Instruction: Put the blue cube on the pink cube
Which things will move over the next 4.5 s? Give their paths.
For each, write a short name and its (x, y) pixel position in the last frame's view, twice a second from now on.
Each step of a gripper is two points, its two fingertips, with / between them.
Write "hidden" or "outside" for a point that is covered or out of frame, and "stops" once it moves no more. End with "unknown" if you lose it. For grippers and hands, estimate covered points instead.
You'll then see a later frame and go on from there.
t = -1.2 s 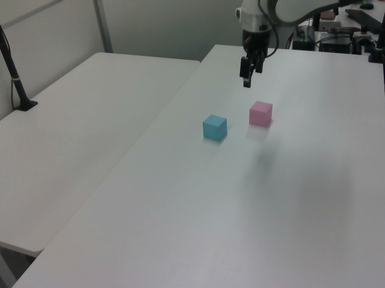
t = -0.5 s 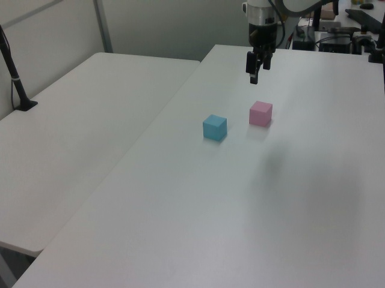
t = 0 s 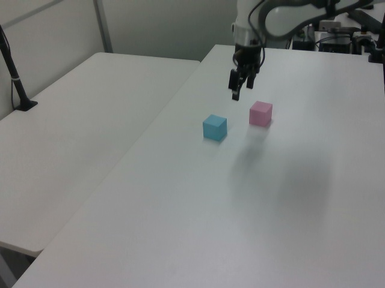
blue cube: (215, 128) (215, 128) (214, 127) (214, 127) (214, 127) (214, 125) (226, 108) (249, 97) (261, 98) (262, 98)
gripper: (248, 89)/(235, 100) (234, 110)/(222, 122) (228, 118)/(215, 130) (225, 108)/(212, 119) (226, 115)/(213, 126) (223, 121)/(212, 130) (225, 100)/(217, 108) (254, 92)/(247, 101) (266, 88)/(257, 100) (265, 75)/(254, 89)

